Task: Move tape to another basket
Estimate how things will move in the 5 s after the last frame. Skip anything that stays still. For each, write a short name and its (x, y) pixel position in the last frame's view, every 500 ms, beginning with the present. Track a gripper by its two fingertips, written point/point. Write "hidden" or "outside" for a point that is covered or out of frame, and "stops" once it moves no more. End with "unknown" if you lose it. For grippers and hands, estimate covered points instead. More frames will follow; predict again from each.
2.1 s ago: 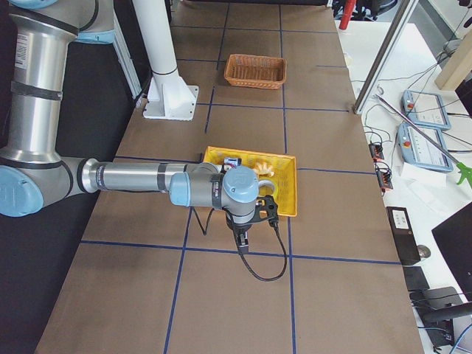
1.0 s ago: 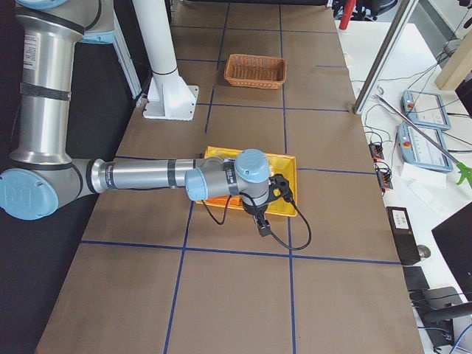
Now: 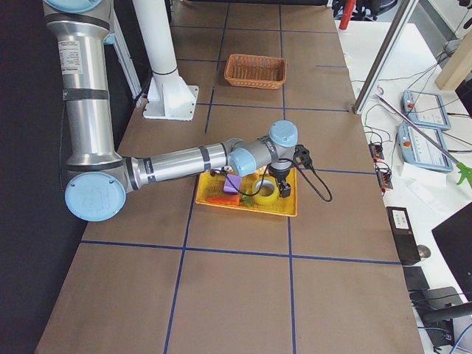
yellow tape roll: (265, 192) (265, 192) (265, 192) (265, 192) (265, 191) (265, 191) (275, 177) (282, 158) (282, 143) (280, 125) (275, 107)
robot's left gripper: outside/(249, 1) outside/(249, 1) outside/(249, 1) outside/(249, 1) outside/(249, 1) outside/(249, 1) outside/(253, 0) outside outside/(268, 1) (271, 13)/(267, 16) (268, 28)/(265, 26)
robot's right gripper: (272, 177)/(282, 196) (273, 181)/(282, 199) (269, 187)/(278, 205) (267, 191)/(276, 207) (269, 195)/(273, 201) (271, 195)/(273, 198) (280, 183)/(281, 187) (287, 165)/(288, 168) (286, 146)/(286, 150) (280, 129)/(280, 133) (274, 117)/(274, 121)

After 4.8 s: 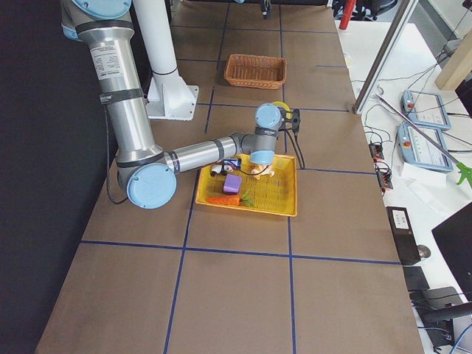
yellow tape roll: (279, 113) (267, 96) (256, 81) (244, 69) (233, 57) (224, 46) (223, 43) (221, 39) (220, 38) stops
robot's left gripper: (269, 23)/(266, 23) (264, 35)/(262, 31) (254, 40)/(253, 32) (244, 36)/(243, 20) (233, 38)/(232, 20) (228, 39)/(227, 21) (223, 40)/(222, 22) (220, 40)/(220, 21) (219, 39)/(219, 23) (217, 37)/(217, 31) (216, 36)/(216, 32)
robot's right gripper: (277, 121)/(277, 125) (268, 108)/(268, 112) (256, 86)/(257, 90) (241, 71)/(241, 75) (230, 60)/(231, 64) (227, 55)/(227, 59) (225, 51)/(226, 55) (224, 47)/(224, 51) (223, 46)/(223, 49) (223, 46)/(223, 49) (222, 40)/(225, 55)

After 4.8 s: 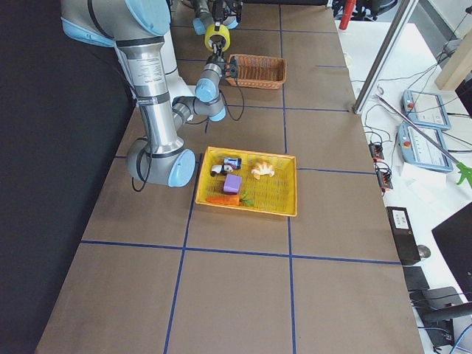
yellow tape roll: (217, 38) (216, 34) (225, 40) (235, 47) (244, 54) (248, 59) (251, 63) (253, 67) (255, 70) stops
robot's left gripper: (216, 36)/(216, 32) (215, 33)/(215, 29) (223, 27)/(223, 23) (234, 41)/(234, 37) (249, 60)/(249, 59) (254, 68)/(255, 68) (254, 71)/(254, 72) (253, 69)/(253, 72) (260, 51)/(257, 59) (271, 18)/(265, 25) outside/(262, 0)
robot's right gripper: (222, 42)/(224, 53) (222, 40)/(226, 58) (228, 45)/(231, 64) (248, 60)/(248, 80) (262, 87)/(261, 105) (263, 113)/(267, 129) (261, 139)/(270, 155) (256, 159)/(266, 177) (247, 181)/(257, 203) (240, 205)/(249, 228) (240, 214)/(244, 239)

